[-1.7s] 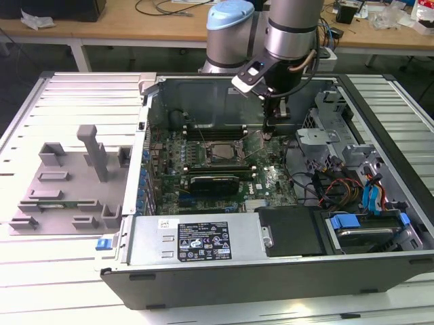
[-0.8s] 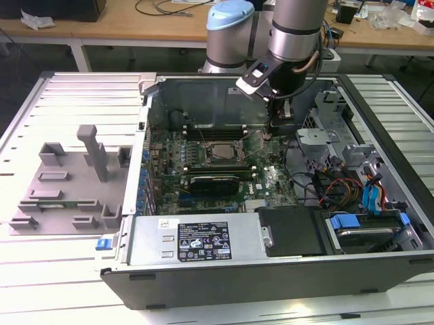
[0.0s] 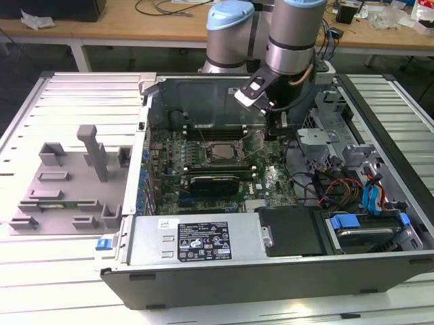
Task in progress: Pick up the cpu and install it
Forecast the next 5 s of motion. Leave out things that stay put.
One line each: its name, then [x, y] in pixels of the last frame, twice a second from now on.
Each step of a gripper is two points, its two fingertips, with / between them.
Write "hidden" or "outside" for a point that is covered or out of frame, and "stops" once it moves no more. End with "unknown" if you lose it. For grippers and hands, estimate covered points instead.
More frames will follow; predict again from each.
metal CPU socket retention frame: [252, 144] [252, 144] [252, 144] [252, 144] [251, 144] [246, 145] [239, 147] [232, 148] [224, 150] stops
gripper: [270, 140]/[270, 140] [269, 143]/[269, 143] [269, 143]/[269, 143] [267, 143]/[267, 143] [266, 143]/[266, 142] [261, 139]/[261, 139] [256, 136]/[256, 136] [249, 136]/[249, 136] [243, 136]/[243, 136] [239, 136]/[239, 136] [235, 137]/[235, 137]

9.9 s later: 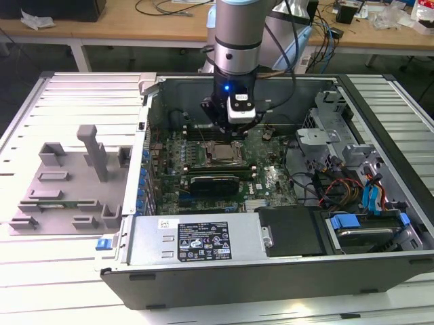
gripper: [229, 142]/[229, 142] [229, 142]/[229, 142] [229, 142]/[229, 142] [229, 142]/[229, 142] [229, 142]/[229, 142] [228, 143]/[228, 143] [224, 147]/[223, 147] [220, 149]/[219, 149] [213, 151]/[212, 151] [210, 155]/[210, 155] [210, 156]/[210, 156]

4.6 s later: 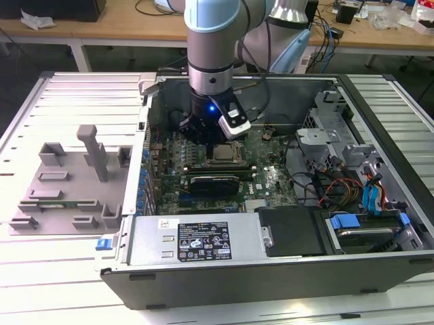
gripper: [210, 155]/[210, 155] [210, 156]/[210, 156] [210, 156]/[210, 156] [210, 157]/[210, 157] [210, 155]/[210, 155] [210, 153]/[210, 153] [210, 147]/[210, 147] [216, 146]/[216, 146] [227, 145]/[226, 145] stops

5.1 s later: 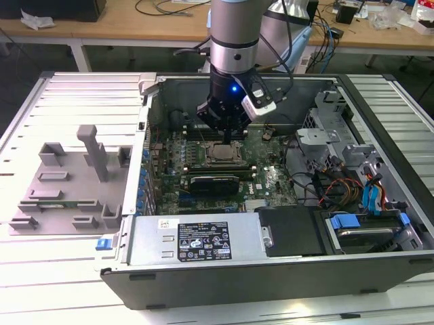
gripper: [227, 142]/[227, 142] [227, 142]/[227, 142] [224, 142]/[224, 142] [221, 142]/[220, 142] [214, 142]/[214, 142] [204, 142]/[204, 142] [199, 140]/[198, 140] [198, 139]/[198, 139] [196, 138]/[196, 138] [195, 136]/[195, 136] [193, 132]/[193, 132]

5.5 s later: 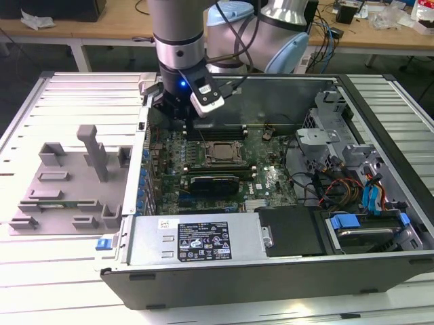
thin metal socket lever: [201, 133] [202, 133] [204, 132] [206, 133] [210, 134] [213, 135] [217, 136] stops
gripper: [191, 131]/[191, 131] [190, 125]/[189, 125] [196, 125]/[195, 125] [205, 126]/[205, 126] [209, 126]/[209, 126] [210, 129]/[210, 129] [212, 132]/[211, 132] [214, 132]/[214, 132] [220, 132]/[220, 132] stops

